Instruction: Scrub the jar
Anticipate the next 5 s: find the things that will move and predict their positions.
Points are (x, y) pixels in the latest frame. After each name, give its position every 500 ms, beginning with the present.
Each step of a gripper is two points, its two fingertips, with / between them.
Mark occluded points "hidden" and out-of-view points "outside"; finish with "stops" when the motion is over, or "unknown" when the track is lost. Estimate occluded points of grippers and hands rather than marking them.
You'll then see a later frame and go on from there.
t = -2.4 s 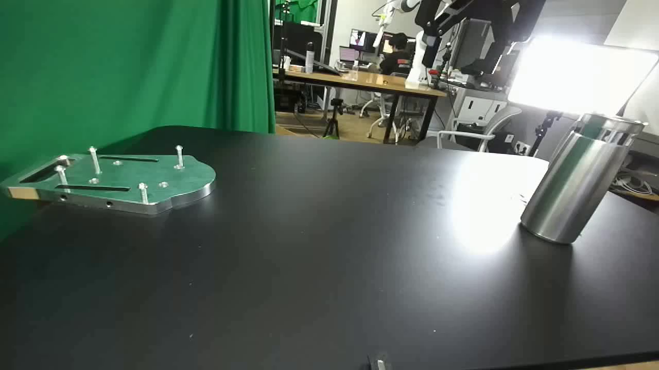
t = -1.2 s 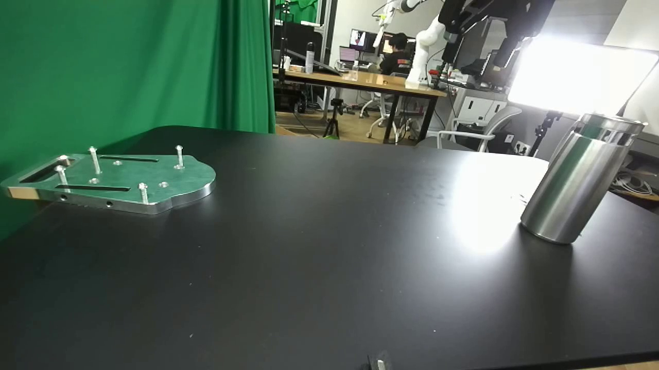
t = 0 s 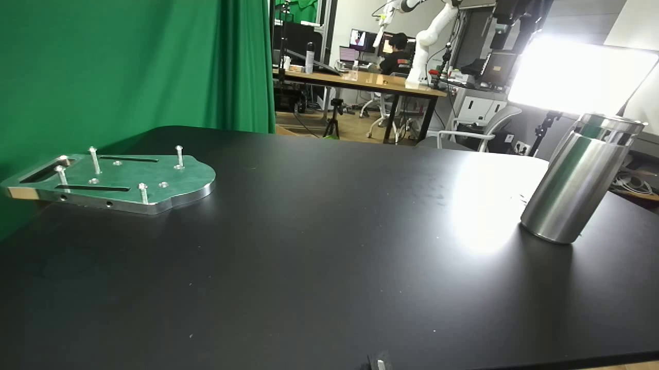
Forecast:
stainless steel jar: (580, 179) (580, 179) (580, 179) (580, 179) (580, 179) (580, 179) (580, 179) (580, 179) (578, 179) (554, 173) (538, 168)
white bottle brush: (582, 146) (582, 146) (582, 146) (582, 146) (582, 146) (582, 146) (582, 146) (584, 144) (586, 116) (591, 76) (582, 68)
gripper: (515, 53)/(497, 50) (522, 55)/(510, 50) (527, 58)/(518, 53) (579, 62)/(582, 55) (624, 67)/(641, 63) (601, 81)/(619, 82) (597, 90)/(607, 92) (607, 88)/(610, 88) (610, 60)/(612, 59) (624, 15)/(627, 14) (614, 4)/(616, 3)

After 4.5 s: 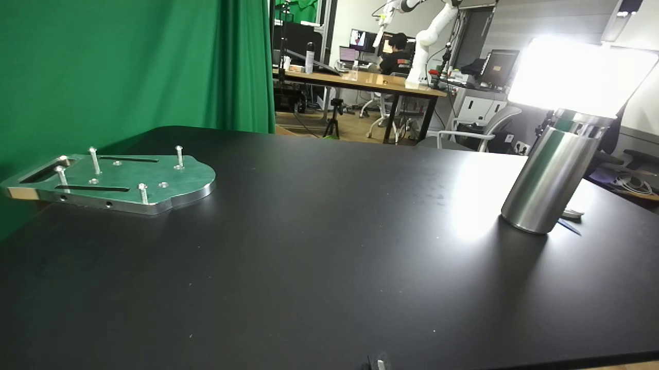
stainless steel jar: (553, 173) (538, 168) (536, 168) (535, 169) (535, 169) (523, 164) (518, 162) (518, 162) (515, 161) (506, 158) (502, 157)
white bottle brush: (591, 73) (581, 71) (558, 112) (545, 136) (549, 123) (555, 93) (548, 103) (533, 141) (536, 128) (545, 87) (538, 96)
gripper: (625, 13)/(627, 12) (611, 6)/(613, 6) (572, 66)/(574, 66) (568, 83)/(569, 83) (573, 67)/(574, 66) (591, 20)/(592, 19) (579, 44)/(580, 43) (555, 90)/(556, 90) (558, 78)/(559, 78) (579, 28)/(579, 27) (570, 40)/(571, 40)

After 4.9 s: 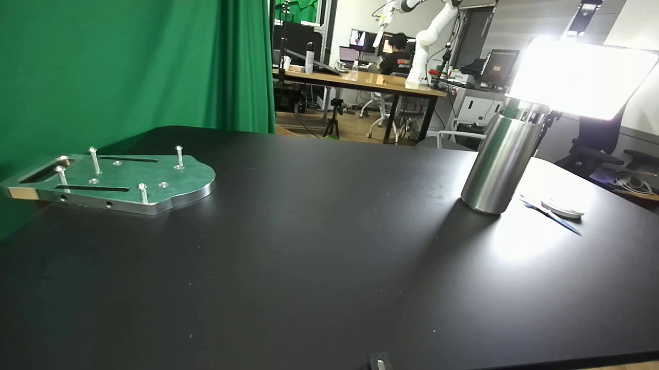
stainless steel jar: (502, 157) (502, 157) (502, 157) (497, 154) (490, 152) (486, 152) (485, 153) stops
white bottle brush: (542, 90) (517, 132) (514, 135) (517, 113) (524, 83) (520, 93) (510, 122) (506, 138) (510, 118) (518, 87) (518, 84)
gripper: (574, 34)/(575, 33) (541, 80)/(540, 81) (538, 85)/(538, 85) (542, 64)/(541, 64) (559, 19)/(559, 18) (552, 35)/(552, 34) (531, 80)/(531, 80) (531, 86)/(531, 86) (531, 76)/(531, 76) (548, 31)/(548, 31) (554, 18)/(554, 17)

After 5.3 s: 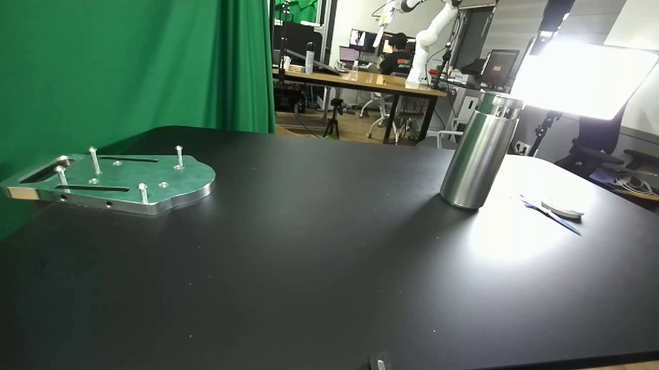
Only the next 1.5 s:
white bottle brush: (507, 108) (495, 134) (494, 138) (493, 140)
gripper: (535, 58)/(535, 57) (521, 85)/(521, 85) (519, 88)/(519, 88) (518, 89)/(520, 88)

